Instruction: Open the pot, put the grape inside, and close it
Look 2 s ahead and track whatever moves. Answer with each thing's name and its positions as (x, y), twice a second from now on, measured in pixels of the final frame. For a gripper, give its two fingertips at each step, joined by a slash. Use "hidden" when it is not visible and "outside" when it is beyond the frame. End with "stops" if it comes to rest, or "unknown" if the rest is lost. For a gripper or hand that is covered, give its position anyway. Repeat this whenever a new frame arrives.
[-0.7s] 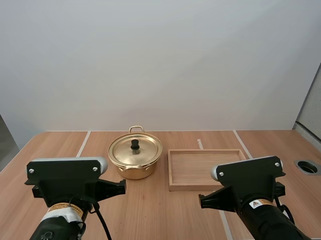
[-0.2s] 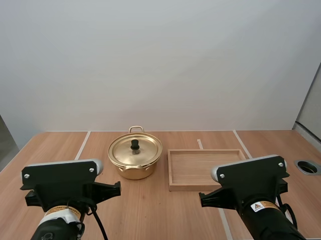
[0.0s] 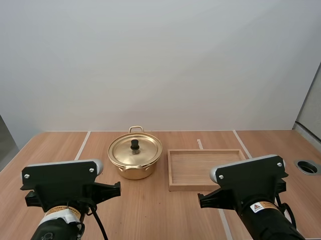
robot's right gripper: (226, 172)/(226, 172) (230, 173)/(230, 173) (238, 175)/(238, 175) stops

